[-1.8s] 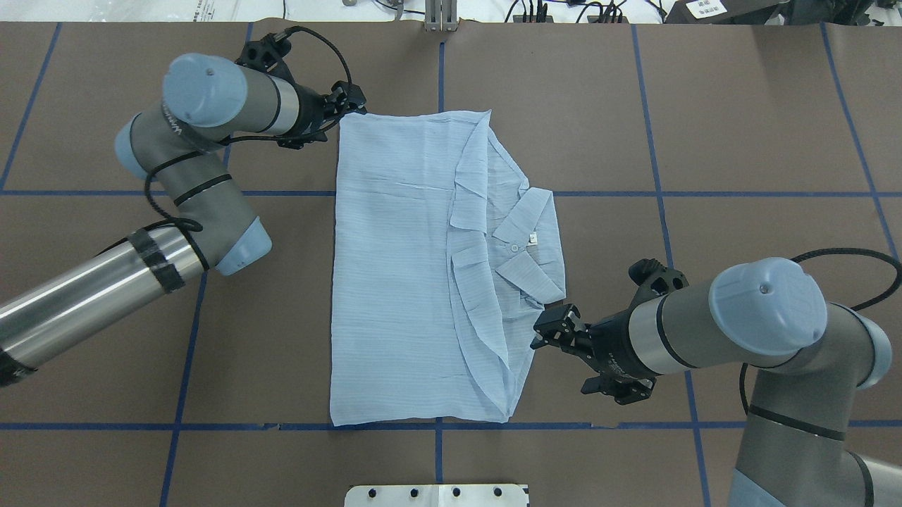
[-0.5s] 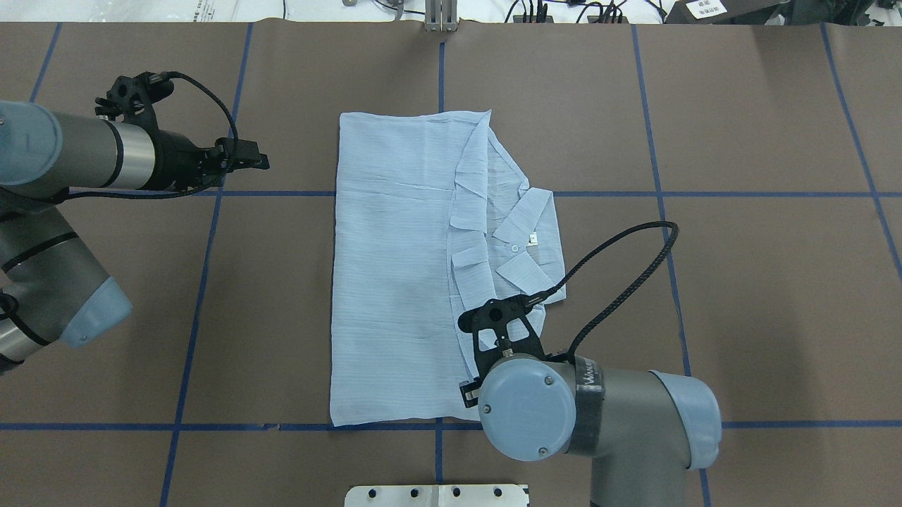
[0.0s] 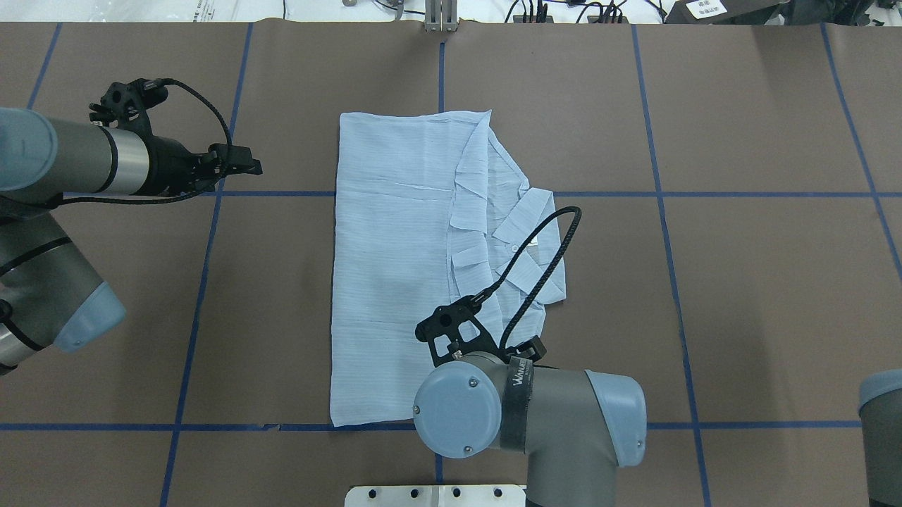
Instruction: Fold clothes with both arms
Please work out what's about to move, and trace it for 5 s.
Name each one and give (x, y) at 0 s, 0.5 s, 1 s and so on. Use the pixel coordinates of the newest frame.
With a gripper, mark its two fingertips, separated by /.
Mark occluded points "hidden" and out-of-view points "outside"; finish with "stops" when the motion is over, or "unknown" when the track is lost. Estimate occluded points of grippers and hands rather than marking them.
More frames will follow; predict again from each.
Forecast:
robot's right gripper: (475, 380)/(524, 352) (467, 379)/(513, 350) (473, 378)/(518, 347) (487, 372)/(531, 342) (548, 364)/(593, 331) (576, 363)/(624, 331) (523, 334)/(571, 305) (495, 308)/(542, 283) (509, 296)/(555, 270) (517, 292)/(563, 265) (493, 309)/(541, 284)

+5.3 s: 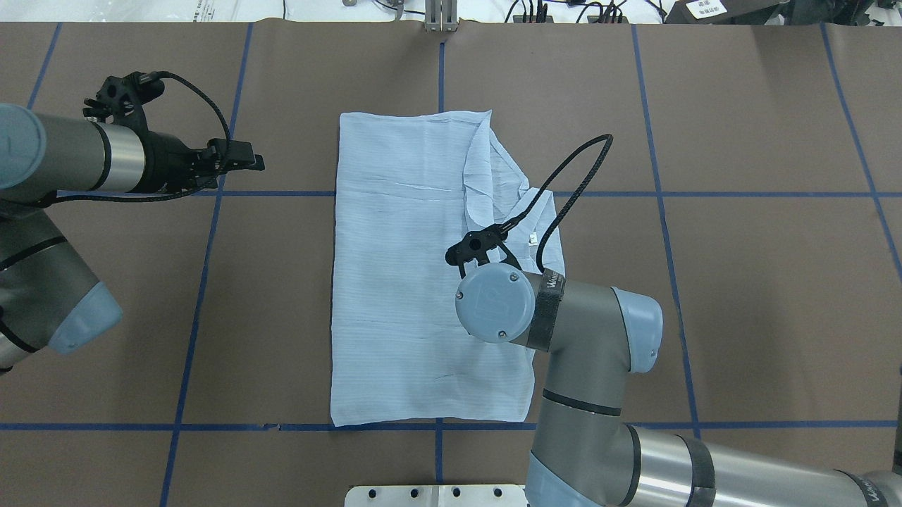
robot's left gripper: (219, 180)/(262, 164) (219, 180)/(262, 164) (219, 180)/(262, 164) (220, 179)/(263, 163) (221, 178)/(264, 162) (219, 174)/(263, 159) (212, 173)/(255, 157) (209, 170)/(253, 155) (208, 168)/(251, 153) (205, 170)/(249, 154) (201, 172)/(245, 156)
robot's right gripper: (491, 316)/(539, 291) (505, 310)/(551, 285) (547, 295)/(593, 268) (550, 305)/(602, 286) (498, 335)/(554, 347) (470, 368)/(511, 408) (474, 367)/(501, 416) (480, 369)/(505, 417) (485, 372)/(509, 416) (486, 377)/(507, 414) (486, 382)/(502, 409)

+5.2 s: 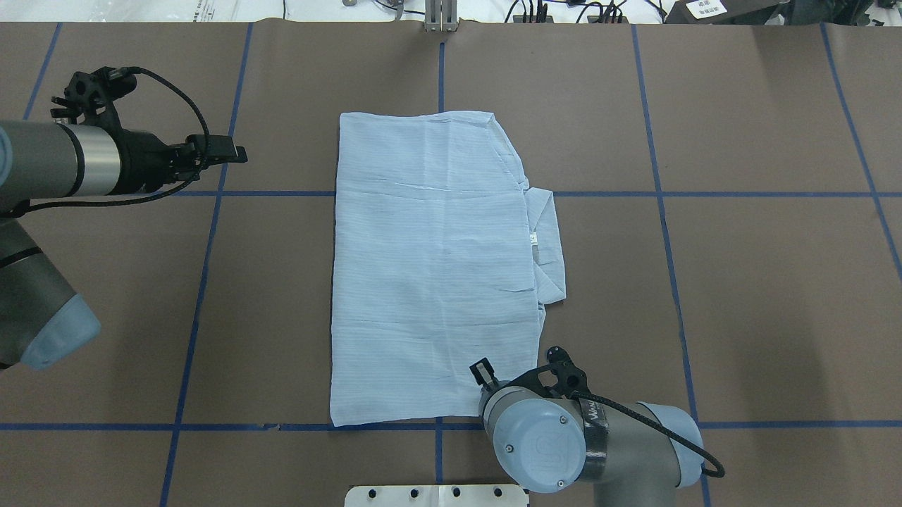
light blue shirt: (437, 270) (437, 270) (437, 270) (437, 270) (437, 270) (437, 269) (437, 269) (438, 269) (442, 278) (439, 260) (438, 246)
robot's left gripper: (201, 172)/(245, 156) (200, 172)/(244, 156) (236, 215)/(274, 185) (297, 340)/(332, 302) (317, 418)/(352, 379) (323, 430)/(355, 395) (334, 423)/(351, 403) (346, 412)/(346, 412) (359, 413)/(360, 413) (371, 367)/(371, 367) (367, 255)/(368, 255)
robot's right gripper: (489, 387)/(499, 405) (494, 396)/(494, 397) (494, 396)/(494, 397) (492, 396)/(493, 397) (492, 395)/(492, 396) (492, 393)/(492, 394) (492, 392)/(493, 393) (493, 390)/(494, 392) (507, 388)/(507, 389) (517, 335)/(517, 337) (508, 255)/(508, 257)

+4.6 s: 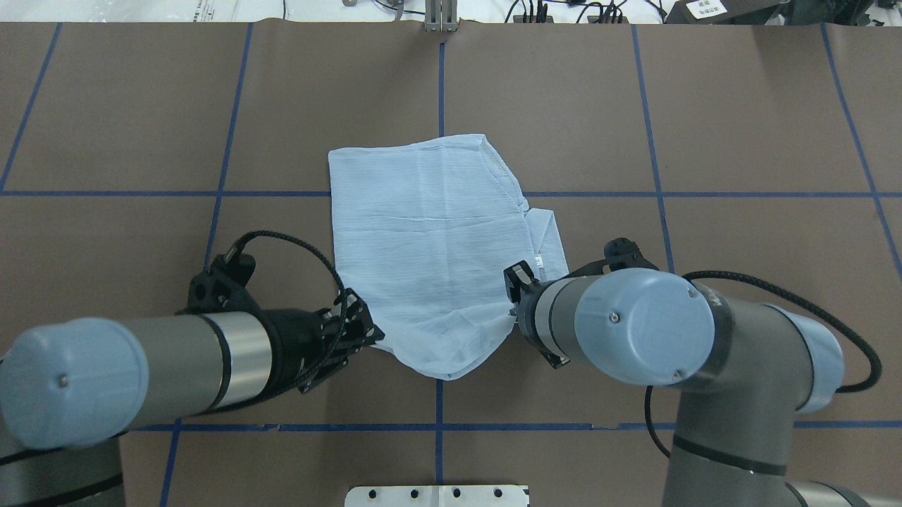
light blue shirt: (438, 254) (438, 243) (437, 232) (437, 221) (435, 215) stops
robot's left gripper: (376, 336)/(376, 336) (360, 231)/(360, 231) (356, 177)/(356, 177) (346, 144)/(346, 144) (335, 138)/(337, 137) (303, 130)/(331, 109) (278, 134)/(312, 116) (178, 131)/(220, 125) (4, 103)/(54, 120) outside outside
robot's right gripper: (517, 313)/(518, 314) (504, 239)/(504, 241) (477, 193)/(477, 194) (471, 153)/(472, 154) (465, 128)/(474, 139) (481, 80)/(517, 113) (545, 87)/(585, 116) (694, 81)/(742, 106) (868, 128)/outside outside outside

